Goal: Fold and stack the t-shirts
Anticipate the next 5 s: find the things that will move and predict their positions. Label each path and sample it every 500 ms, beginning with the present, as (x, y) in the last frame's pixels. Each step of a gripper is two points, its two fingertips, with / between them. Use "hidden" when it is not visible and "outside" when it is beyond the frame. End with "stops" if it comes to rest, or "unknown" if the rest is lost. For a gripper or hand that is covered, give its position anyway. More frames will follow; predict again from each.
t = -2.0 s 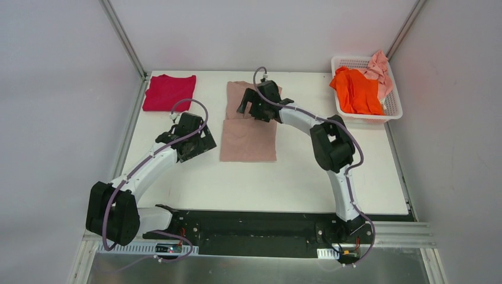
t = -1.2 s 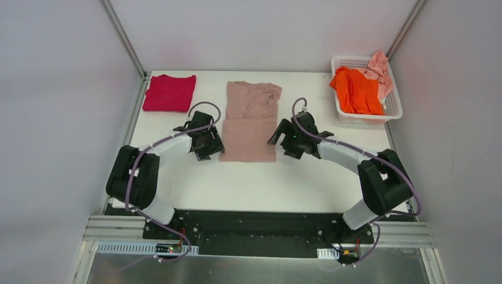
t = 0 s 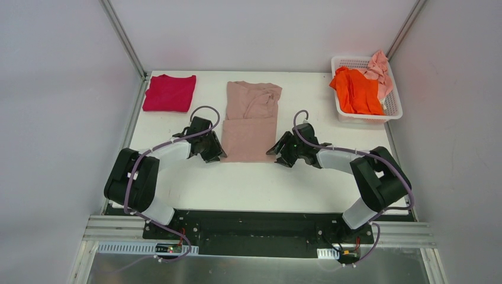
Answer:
dusty pink printed t-shirt: (250, 122) (251, 123) (250, 142) (250, 149) (251, 148) (252, 145) stops
robot's left gripper: (220, 159)/(225, 155) (226, 158)/(226, 158) (223, 174)/(224, 173) (215, 169)/(215, 169) (218, 141)/(219, 140) (221, 122)/(221, 121) (224, 120)/(225, 120) (227, 123)/(228, 122) (217, 116)/(235, 106) (237, 122)/(254, 113) (234, 125)/(251, 116)
robot's right gripper: (267, 153)/(275, 161) (271, 161)/(271, 161) (272, 177)/(272, 177) (276, 181)/(276, 181) (281, 149)/(281, 149) (283, 132)/(283, 132) (281, 128)/(281, 128) (281, 128)/(281, 128) (279, 112)/(290, 128) (266, 113)/(277, 128) (265, 114)/(276, 129)

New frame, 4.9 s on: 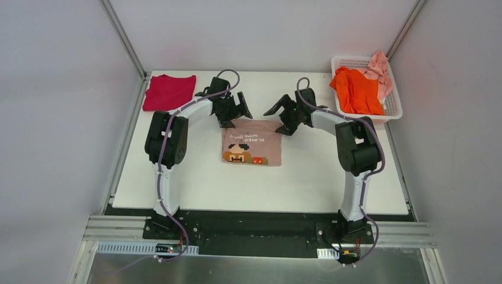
dusty pink printed t-shirt: (252, 142) (252, 141) (253, 141) (253, 141) (251, 137) (222, 110) (190, 91) (184, 88) (177, 86) (170, 89) (169, 89)
robot's left gripper: (235, 125)/(251, 116) (225, 119)/(243, 111) (217, 139)/(236, 132) (231, 144)/(241, 141) (234, 136)/(235, 136) (204, 98)/(205, 98) (178, 73)/(179, 74) (178, 68)/(179, 69) (160, 72)/(161, 72) (144, 82)/(162, 87) (135, 70)/(159, 69)
robot's right gripper: (265, 115)/(276, 130) (276, 109)/(289, 123) (293, 137)/(309, 151) (297, 140)/(313, 154) (303, 141)/(320, 154) (307, 142)/(325, 155) (308, 144)/(326, 156) (308, 144)/(327, 157) (309, 146)/(328, 158) (306, 145)/(325, 156) (309, 137)/(328, 150)

